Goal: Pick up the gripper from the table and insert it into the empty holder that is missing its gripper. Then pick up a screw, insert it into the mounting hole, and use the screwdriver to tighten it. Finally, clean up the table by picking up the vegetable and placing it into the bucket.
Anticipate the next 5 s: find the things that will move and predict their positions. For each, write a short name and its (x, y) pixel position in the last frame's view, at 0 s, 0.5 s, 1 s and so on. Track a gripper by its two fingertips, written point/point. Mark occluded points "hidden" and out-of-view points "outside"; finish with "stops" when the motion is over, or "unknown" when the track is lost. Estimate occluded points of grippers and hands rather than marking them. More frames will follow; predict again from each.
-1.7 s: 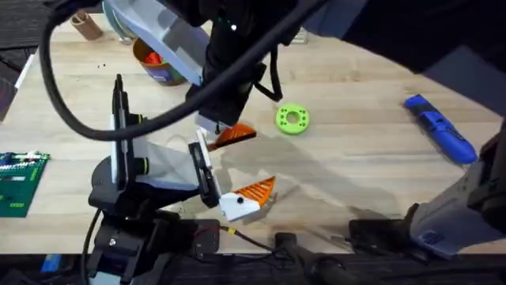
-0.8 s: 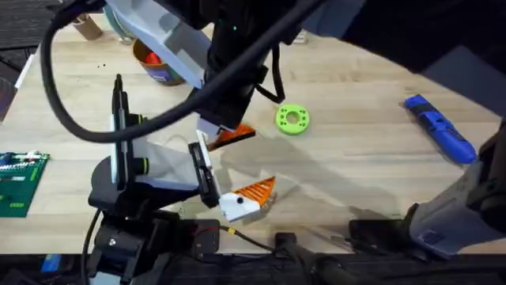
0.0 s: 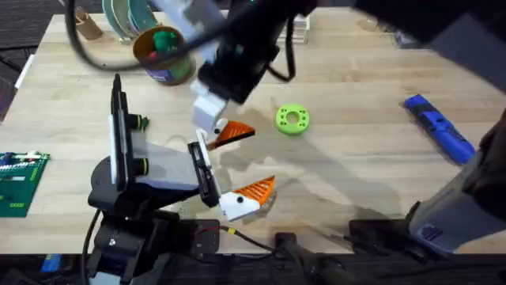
left gripper: (255, 132)/(274, 176) (255, 132)/(274, 176) (261, 145)/(267, 159) (264, 150)/(265, 153) stops
right gripper: (206, 124)/(218, 79) (210, 61)/(227, 13) outside outside (421, 49)/(482, 57) (425, 71)/(486, 66) (422, 83)/(483, 67) (413, 106)/(470, 82) (404, 114)/(458, 90) (403, 120)/(455, 96) (403, 125)/(454, 100)

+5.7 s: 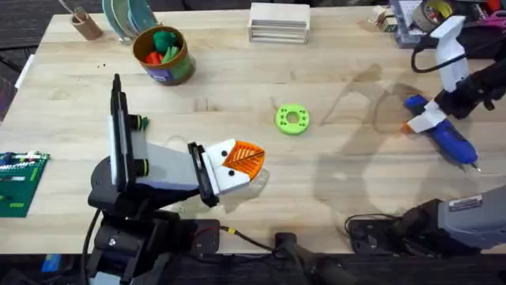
blue electric screwdriver: (441, 131) (441, 131) (441, 131) (441, 132) (441, 133) (442, 132) (460, 114) (487, 86) (487, 56) (471, 44) (449, 51)
right gripper: (400, 131)/(449, 104) (402, 130)/(447, 105) (405, 129)/(444, 108) (410, 126)/(438, 111) (412, 123)/(435, 111) (414, 120)/(436, 110) (434, 100)/(460, 92) (465, 69)/(494, 65) (475, 32)/(503, 33) (469, 9)/(497, 14) (445, 25)/(473, 22)

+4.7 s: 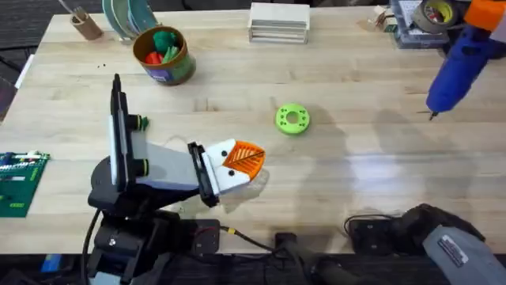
blue electric screwdriver: (468, 51) (436, 51) (360, 25) (302, 20) (259, 41) (223, 58) (216, 72) (210, 76) (207, 75) (210, 72) (213, 70)
right gripper: (466, 13)/(494, 19) (430, 32)/(459, 24) (359, 9)/(379, 7) (300, 0)/(315, 0) (245, 21)/(256, 0) (204, 56)/(222, 11) (197, 76)/(216, 21) (191, 78)/(209, 25) (187, 75)/(205, 25) (190, 70)/(208, 21) (192, 67)/(210, 18)

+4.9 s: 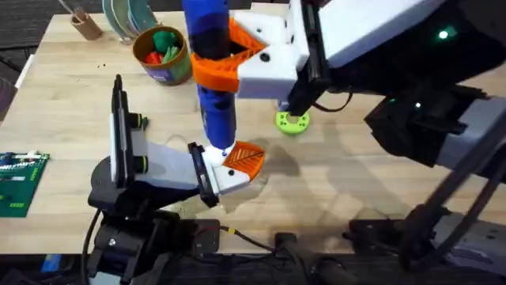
blue electric screwdriver: (213, 70) (212, 73) (215, 69) (239, 39) (283, 39) (307, 50) (330, 61) (332, 72) (327, 83) (327, 78) (327, 78)
left gripper: (264, 150)/(265, 153) (264, 150)/(265, 153) (264, 150)/(265, 153) (264, 150)/(265, 153) (264, 150)/(265, 153) (264, 150)/(265, 153) (264, 150)/(265, 153) (264, 150)/(265, 153) (264, 150)/(265, 153) (263, 148)/(264, 150) (254, 130)/(274, 173)
right gripper: (192, 66)/(210, 17) (192, 69)/(210, 23) (196, 62)/(214, 22) (224, 24)/(240, 0) (268, 29)/(280, 6) (288, 45)/(298, 23) (308, 62)/(317, 41) (307, 79)/(315, 51) (301, 97)/(309, 59) (300, 99)/(308, 48) (304, 46)/(336, 4)

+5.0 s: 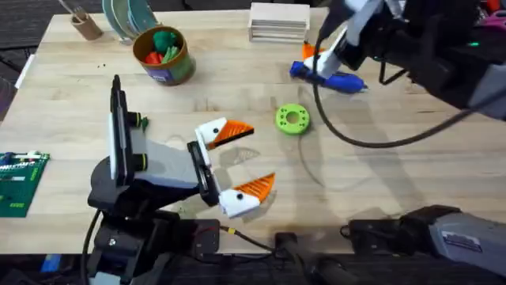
green toy vegetable: (139, 133) (139, 133) (139, 133) (139, 133) (139, 133) (139, 133) (139, 133) (139, 133) (141, 132) (129, 120) (131, 96)
left gripper: (254, 130)/(274, 173) (254, 130)/(274, 173) (240, 123)/(267, 155) (181, 121)/(223, 142) (122, 119)/(180, 129) (89, 128)/(152, 124) (105, 137)/(154, 126) (125, 146)/(162, 134) (137, 141)/(151, 137) (127, 127)/(135, 125) (129, 104)/(136, 101)
right gripper: (304, 46)/(336, 4) (302, 60)/(332, 26) (299, 81)/(329, 49) (298, 71)/(329, 41) (296, 61)/(330, 34) (296, 57)/(330, 31) (296, 57)/(330, 31) (296, 57)/(330, 31) (296, 67)/(329, 40) (297, 71)/(330, 44) (297, 71)/(330, 44)

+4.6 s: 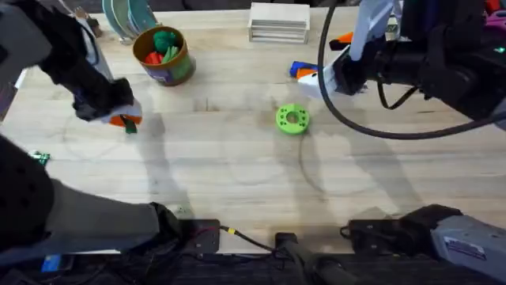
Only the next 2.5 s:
green toy vegetable: (126, 117) (132, 91) (138, 64) (144, 38) (148, 45) (150, 50)
left gripper: (124, 124)/(131, 122) (130, 99)/(138, 96) (137, 73)/(144, 71) (143, 48)/(150, 45) (133, 50)/(158, 39) (126, 52)/(162, 35)

